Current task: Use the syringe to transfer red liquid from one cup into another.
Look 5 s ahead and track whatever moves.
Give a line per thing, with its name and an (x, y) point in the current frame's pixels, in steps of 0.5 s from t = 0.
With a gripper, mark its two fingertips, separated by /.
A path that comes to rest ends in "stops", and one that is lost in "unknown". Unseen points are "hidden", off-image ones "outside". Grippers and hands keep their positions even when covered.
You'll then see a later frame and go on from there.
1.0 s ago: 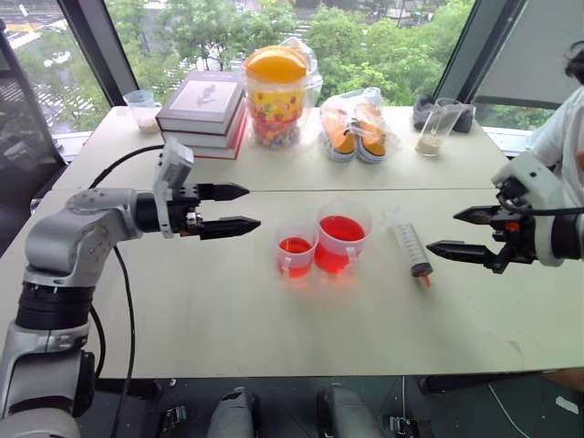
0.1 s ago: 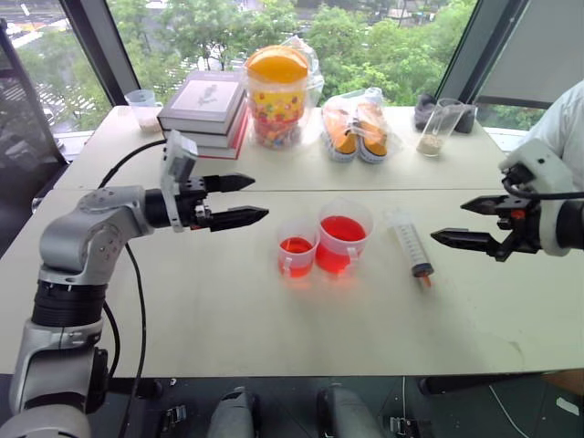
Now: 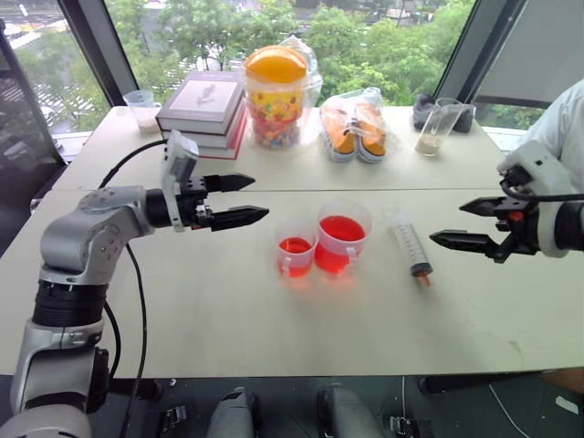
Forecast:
clear plastic syringe: (410, 245) (410, 245) (410, 245) (417, 245) (398, 143) (360, 153) (346, 201) (344, 204) (343, 205) (344, 203) (345, 198)
left gripper: (269, 211)/(255, 181) (284, 215)/(271, 183) (291, 225)/(276, 192) (287, 233)/(270, 200) (280, 224)/(266, 191) (291, 204)/(281, 172) (322, 199)/(318, 163) (350, 209)/(348, 172) (362, 191)/(360, 177) (362, 176)/(359, 171) (363, 166)/(361, 161)
right gripper: (429, 236)/(459, 208) (412, 214)/(436, 204) (392, 235)/(402, 226) (397, 242)/(405, 226) (380, 141)/(389, 138) (339, 153)/(367, 147) (327, 203)/(353, 193) (327, 209)/(352, 198) (324, 208)/(350, 198) (324, 205)/(350, 196) (325, 203)/(351, 193)

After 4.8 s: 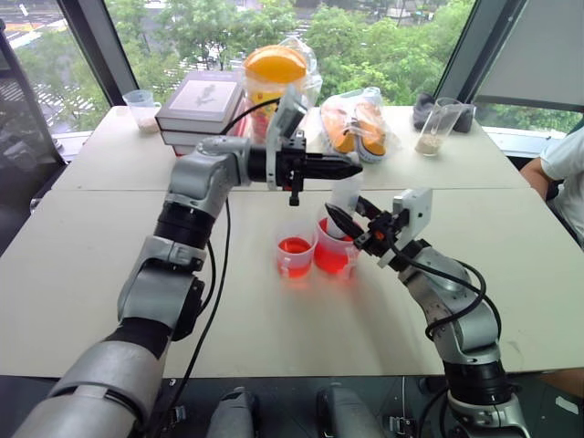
clear plastic syringe: (345, 199) (346, 196) (349, 179) (342, 155) (313, 183) (305, 194) (302, 192) (297, 194) (298, 193) (302, 180) (374, 95)
left gripper: (363, 169)/(360, 163) (364, 162)/(361, 157) (333, 171)/(328, 154) (290, 174)/(282, 146) (288, 161)/(277, 134) (304, 152)/(300, 138) (311, 144)/(313, 139) (306, 148)/(307, 144) (300, 152)/(298, 143) (275, 172)/(268, 150) (266, 204)/(255, 175)
right gripper: (325, 203)/(351, 193) (325, 203)/(351, 193) (328, 190)/(355, 179) (320, 169)/(347, 158) (294, 197)/(319, 183) (287, 207)/(310, 193) (283, 204)/(307, 190) (278, 202)/(302, 188) (279, 197)/(303, 182) (282, 185)/(309, 170) (355, 97)/(376, 88)

